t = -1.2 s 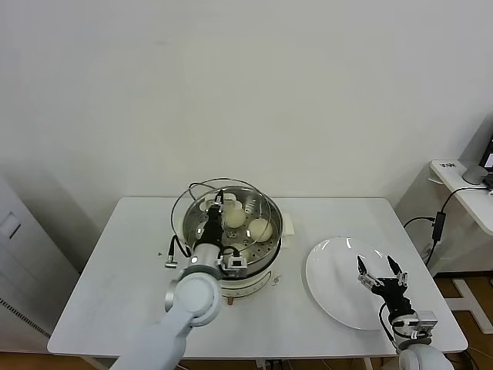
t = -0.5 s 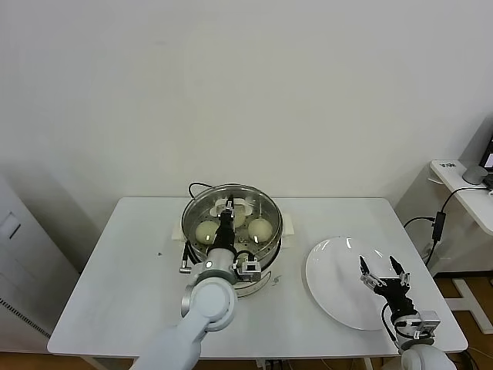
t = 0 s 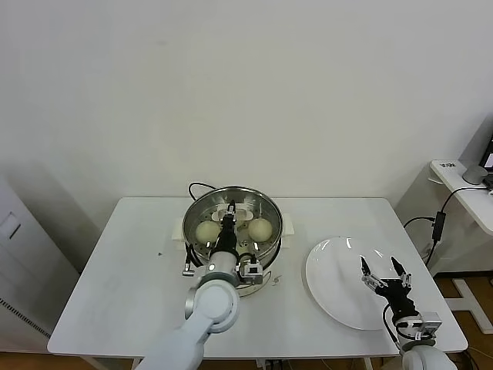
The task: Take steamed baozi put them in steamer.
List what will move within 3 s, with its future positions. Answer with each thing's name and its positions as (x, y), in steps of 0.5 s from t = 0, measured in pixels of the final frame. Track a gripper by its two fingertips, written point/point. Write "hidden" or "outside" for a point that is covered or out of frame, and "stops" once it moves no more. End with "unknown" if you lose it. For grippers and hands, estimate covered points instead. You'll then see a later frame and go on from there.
robot's left gripper: (231, 201)/(231, 203) (230, 203)/(230, 204) (223, 201)/(226, 215) (190, 178)/(213, 204) (126, 198)/(157, 205) (122, 225)/(150, 228) (126, 237)/(154, 239)

